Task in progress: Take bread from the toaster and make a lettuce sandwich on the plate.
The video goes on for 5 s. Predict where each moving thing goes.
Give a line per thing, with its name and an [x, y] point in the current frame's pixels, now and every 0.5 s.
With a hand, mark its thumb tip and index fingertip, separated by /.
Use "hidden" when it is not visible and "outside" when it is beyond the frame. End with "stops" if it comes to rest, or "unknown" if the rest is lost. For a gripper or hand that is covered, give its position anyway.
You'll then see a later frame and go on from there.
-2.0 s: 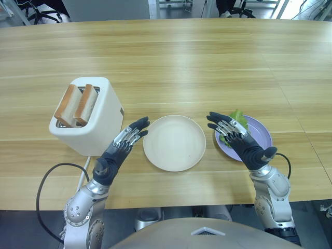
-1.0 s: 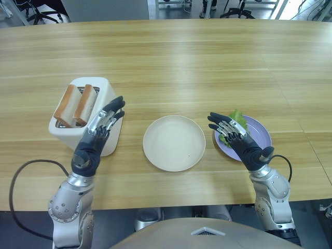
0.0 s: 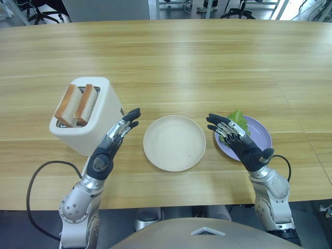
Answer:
left robot hand: [99, 163]/[140, 109] [101, 164]/[141, 110] [103, 164]/[141, 112] [105, 165]/[141, 112] [105, 166]/[141, 110] [106, 166]/[140, 110] [106, 166]/[140, 110] [106, 166]/[140, 111] [91, 162]/[122, 101] [83, 146]/[99, 92] [81, 123]/[78, 87]
right robot hand: [271, 150]/[209, 114] [271, 150]/[209, 113] [272, 148]/[212, 111] [269, 147]/[212, 110] stops

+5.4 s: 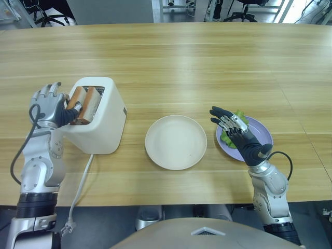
slice of white bread: [77, 108] [70, 89] [124, 69] [170, 124] [179, 144] [179, 146] stops
green lettuce leaf: [236, 130] [237, 130] [238, 131] [235, 128] [234, 127] [234, 127] [240, 128] [243, 129] [243, 127] [235, 124] [225, 121]
left robot hand: [80, 104]/[60, 83] [69, 78]/[56, 70] [116, 60]/[107, 46] [169, 110]/[165, 102] [177, 129]/[172, 123] [178, 132]/[171, 104] [107, 110]/[61, 49] [82, 117]/[43, 85] [63, 119]/[61, 69] [60, 126]/[76, 66] [62, 135]/[89, 70]
right robot hand: [270, 146]/[212, 107] [270, 146]/[212, 107] [243, 126]/[236, 92] [237, 132]/[245, 103] [227, 139]/[232, 113] [230, 138]/[235, 117] [239, 132]/[237, 119] [236, 116]/[233, 100] [240, 132]/[245, 109] [234, 129]/[238, 106] [225, 119]/[225, 98]

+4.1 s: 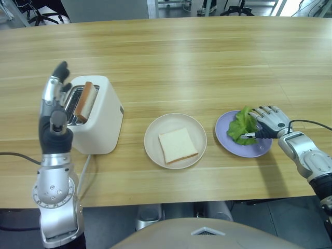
slice of white bread: [87, 105] [86, 106] [84, 106] [82, 106] [82, 106] [82, 106] [82, 106] [82, 106] [85, 105] [88, 105] [63, 73]
green lettuce leaf: [243, 127] [233, 124] [223, 121] [214, 118] [196, 126] [178, 134] [168, 145] [173, 147] [175, 147] stops
left robot hand: [59, 118]/[65, 62] [61, 128]/[78, 67] [62, 137]/[91, 71] [64, 147]/[104, 76] [75, 139]/[98, 78] [87, 132]/[92, 81] [96, 126]/[86, 83] [96, 120]/[68, 84] [100, 116]/[68, 92] [96, 111]/[77, 96] [61, 73]/[43, 61]
right robot hand: [241, 137]/[248, 113] [232, 127]/[235, 104] [223, 117]/[222, 96] [214, 106]/[209, 88] [201, 117]/[194, 100] [187, 127]/[180, 112] [180, 142]/[173, 127] [184, 151]/[177, 127] [213, 143]/[192, 98] [254, 134]/[217, 83] [254, 144]/[216, 87]

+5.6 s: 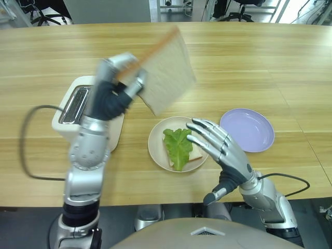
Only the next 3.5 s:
slice of white bread: [182, 149] hidden hidden hidden [172, 137] [175, 136] [175, 130] [174, 107]
slice of white bread: [157, 71] [184, 148] [176, 147] [173, 141] [172, 135] [174, 134] [174, 128] [173, 105]
green lettuce leaf: [178, 148] [177, 148] [174, 145] [170, 139] [168, 133] [171, 132] [172, 127] [172, 104]
round beige plate: [179, 144] [177, 144] [175, 141] [173, 136] [171, 131] [173, 131] [174, 126] [174, 103]
left robot hand: [143, 73]/[134, 58] [177, 136]/[174, 130] [169, 136]/[166, 129] [158, 133]/[152, 113] [141, 132]/[133, 89] [156, 185]/[160, 177] [163, 159]/[168, 151] [156, 133]/[160, 126]
right robot hand: [206, 202]/[187, 136] [189, 201]/[175, 153] [181, 190]/[175, 157] [182, 162]/[177, 132] [189, 123]/[186, 95] [193, 182]/[188, 176] [182, 167]/[178, 159] [183, 130]/[179, 123]

